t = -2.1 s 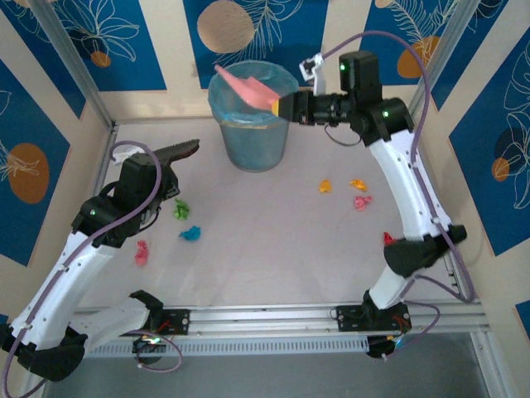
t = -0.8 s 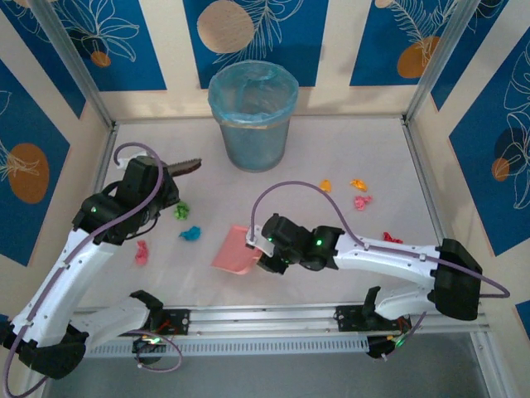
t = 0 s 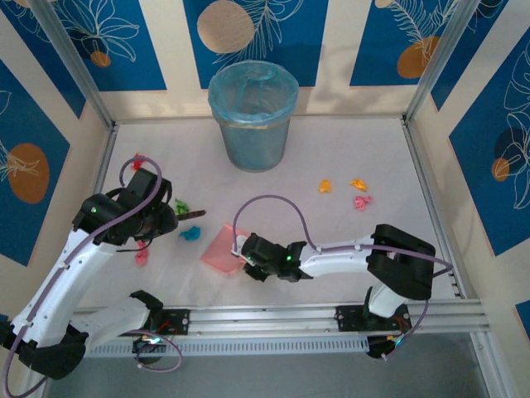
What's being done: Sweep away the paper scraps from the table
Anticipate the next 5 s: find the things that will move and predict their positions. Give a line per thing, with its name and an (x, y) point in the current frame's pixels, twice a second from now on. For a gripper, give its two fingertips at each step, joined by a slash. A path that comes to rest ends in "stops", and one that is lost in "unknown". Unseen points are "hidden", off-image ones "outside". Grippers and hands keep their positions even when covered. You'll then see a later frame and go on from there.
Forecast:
pink dustpan: (228, 251) (222, 252) (221, 252) (221, 252) (220, 251) (220, 250) (220, 248) (231, 243) (240, 213) (243, 173) (227, 119)
brown hand brush: (176, 218) (179, 224) (187, 230) (200, 225) (204, 219) (210, 227) (216, 231) (208, 203) (190, 177) (176, 161) (188, 176)
blue paper scrap: (190, 234) (191, 234) (193, 234) (210, 234) (214, 233) (218, 236) (225, 243) (235, 237) (244, 207) (249, 169) (238, 121)
robot's left gripper: (160, 224)/(169, 220) (163, 228)/(172, 225) (171, 229)/(180, 226) (183, 227)/(191, 225) (179, 221)/(188, 218) (189, 225)/(198, 222) (191, 230)/(200, 227) (181, 212)/(190, 208) (166, 182)/(175, 178) (161, 180)/(170, 176) (172, 191)/(180, 186)
robot's right gripper: (248, 264)/(252, 257) (244, 265)/(248, 258) (242, 264)/(246, 258) (241, 264)/(246, 258) (241, 262)/(245, 256) (241, 262)/(245, 256) (241, 261)/(246, 255) (249, 257)/(254, 251) (261, 237)/(267, 231) (262, 197)/(268, 191) (245, 141)/(253, 136)

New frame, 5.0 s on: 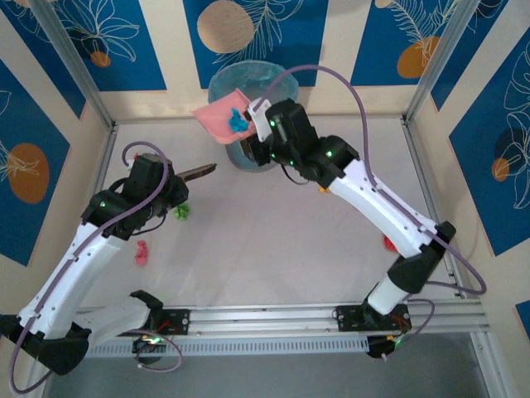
pink dustpan: (227, 119) (227, 89) (232, 84) (234, 83) (238, 80) (241, 76) (240, 82) (235, 121) (234, 179) (237, 218) (234, 242)
blue paper scrap: (238, 121) (243, 90) (246, 86) hidden hidden hidden hidden hidden hidden hidden hidden
robot's left gripper: (172, 191)/(180, 186) (175, 191)/(183, 187) (177, 193)/(184, 188) (180, 192)/(188, 188) (182, 192)/(189, 188) (182, 190)/(190, 186) (182, 187)/(190, 183) (178, 181)/(186, 177) (177, 181)/(185, 177) (171, 185)/(179, 181) (168, 191)/(176, 187)
robot's right gripper: (245, 142)/(253, 137) (237, 106)/(245, 105) (247, 100)/(253, 102) (248, 100)/(253, 104) (252, 93)/(254, 100) (251, 82)/(253, 90) (255, 89)/(259, 94) (253, 138)/(258, 135) (262, 202)/(267, 195) (266, 242)/(270, 234) (256, 255)/(259, 248)

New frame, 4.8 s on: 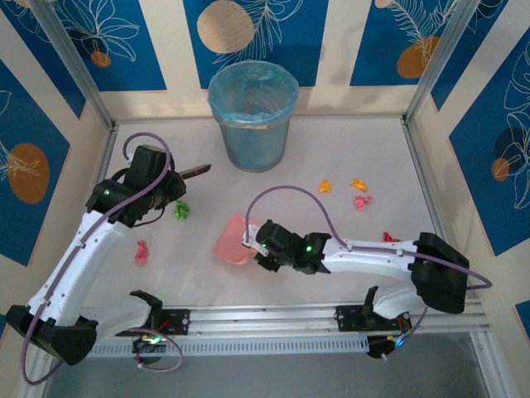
pink dustpan: (239, 241) (226, 244) (214, 240) (206, 238) (205, 235) (205, 233) stops
brown hand brush: (184, 175) (181, 184) (175, 192) (172, 191) (174, 190) (181, 202) (198, 211) (203, 211) (173, 186) (148, 170) (148, 176)
green paper scrap: (181, 210) (181, 210) (181, 210) (181, 210) (181, 210) (186, 219) (194, 222) (205, 222) stops
robot's left gripper: (169, 188)/(177, 183) (165, 195)/(174, 190) (160, 201)/(168, 196) (154, 201)/(162, 195) (161, 198)/(169, 192) (169, 208)/(176, 203) (178, 218)/(185, 213) (181, 216)/(188, 211) (158, 202)/(166, 196) (140, 178)/(148, 173) (144, 180)/(151, 176)
robot's right gripper: (259, 252)/(262, 245) (246, 254)/(249, 247) (233, 252)/(237, 245) (226, 250)/(230, 244) (225, 247)/(230, 241) (225, 245)/(230, 240) stops

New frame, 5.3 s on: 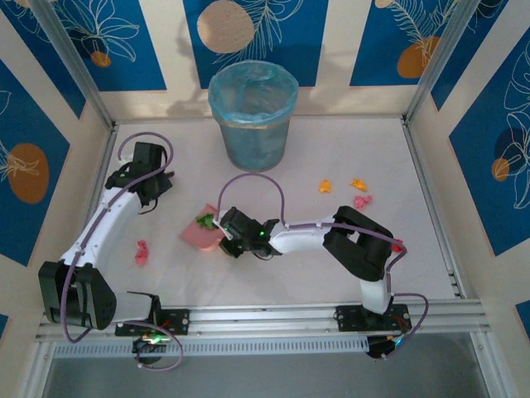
pink dustpan: (206, 230) (207, 230) (207, 230) (207, 230) (207, 229) (207, 229) (209, 228) (210, 226) (211, 216) (212, 214) (213, 212)
brown hand brush: (152, 183) (163, 189) (173, 194) (189, 200) (208, 205) (210, 205) (208, 203) (211, 193) (211, 189) (207, 180) (202, 171)
green paper scrap: (207, 221) (207, 221) (208, 221) (208, 221) (209, 220) (209, 219) (211, 217) (216, 213) (219, 208) stops
green paper scrap: hidden hidden hidden hidden (211, 210) (213, 209) (213, 208) (215, 201) (214, 196) (214, 191) (213, 186)
robot's left gripper: (148, 188)/(156, 184) (155, 197)/(162, 191) (173, 212)/(178, 206) (184, 221)/(189, 215) (195, 226)/(200, 220) (196, 225)/(201, 219) (195, 224)/(200, 217) (195, 214)/(200, 207) (195, 210)/(199, 204) (194, 209)/(198, 203) (192, 203)/(196, 196)
robot's right gripper: (225, 243)/(230, 238) (226, 244)/(231, 238) (225, 244)/(231, 239) (225, 244)/(230, 239) (225, 244)/(230, 239) (225, 244)/(230, 238) (228, 243)/(233, 237) (229, 239)/(234, 234) (229, 231)/(234, 225) (231, 227)/(236, 222) (231, 225)/(236, 220)

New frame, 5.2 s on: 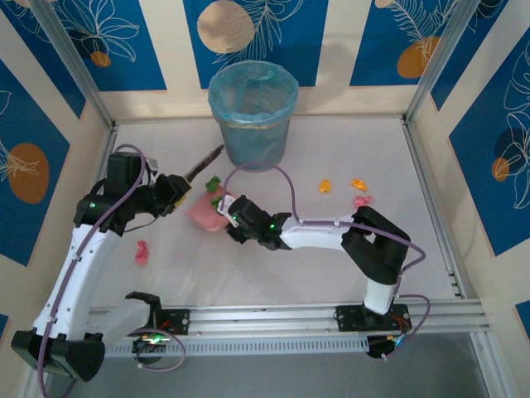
pink dustpan: (213, 211) (203, 197) (203, 171) (210, 141) (222, 115) (236, 93) (250, 91) (248, 88) (249, 97) (250, 109) (244, 149)
brown hand brush: (200, 167) (140, 163) (145, 178) (151, 185) (156, 185) (160, 184) (163, 183) (166, 185) (164, 176) (162, 163) (157, 145)
green paper scrap: (219, 203) (209, 190) (210, 173) (216, 148) (230, 121) (247, 94) hidden hidden hidden hidden hidden
green paper scrap: (213, 184) (202, 169) (204, 142) (213, 113) hidden hidden hidden hidden hidden hidden hidden
robot's left gripper: (186, 195)/(190, 188) (141, 197)/(147, 190) (144, 214)/(151, 207) (152, 212)/(158, 205) (155, 212)/(161, 205) (158, 211)/(164, 204) (160, 210)/(166, 203) (163, 211)/(168, 204) (164, 211)/(169, 204) (164, 202)/(170, 195) (156, 172)/(162, 165)
robot's right gripper: (230, 224)/(235, 218) (222, 211)/(227, 205) (223, 188)/(229, 182) (230, 162)/(236, 156) (245, 125)/(252, 121) (255, 101)/(260, 102) (261, 101)/(265, 107) (259, 95)/(261, 103) (264, 81)/(265, 90) (274, 89)/(277, 95) (263, 171)/(267, 168)

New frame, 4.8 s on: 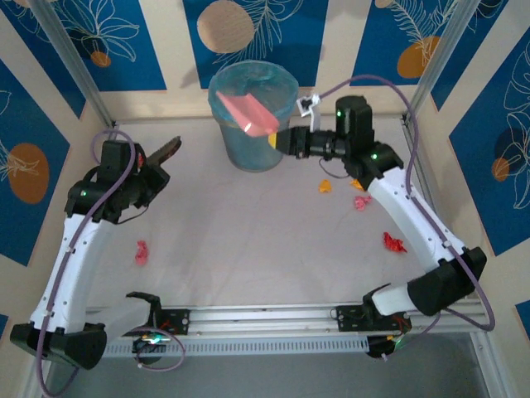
pink dustpan: (251, 116) (233, 194) (226, 228) (223, 232) (219, 232) (216, 232) (217, 232) (217, 232) (218, 229) (222, 225) (222, 225)
brown hand brush: (160, 156) (154, 127) (140, 127) (136, 133) (136, 138) (135, 143) (151, 155) (172, 169) (207, 186) (212, 189) (213, 187)
red paper scrap: (139, 162) (139, 162) (139, 162) (139, 162) (139, 162) (139, 162) (149, 173) (165, 185) (199, 202) (206, 210) (209, 213)
robot's left gripper: (158, 184)/(164, 178) (153, 152)/(159, 145) (146, 146)/(152, 139) (133, 151)/(137, 144) (137, 146)/(142, 139) (141, 149)/(146, 142) (151, 157)/(155, 151) (171, 177)/(175, 170) (201, 198)/(207, 191) (205, 206)/(210, 199) (199, 209)/(204, 202)
robot's right gripper: (270, 138)/(274, 138) (253, 211)/(257, 205) (248, 239)/(251, 233) (241, 241)/(245, 235) (237, 241)/(241, 235) (236, 242)/(240, 237) (236, 245)/(240, 239) (237, 243)/(242, 238) (238, 241)/(243, 236) stops

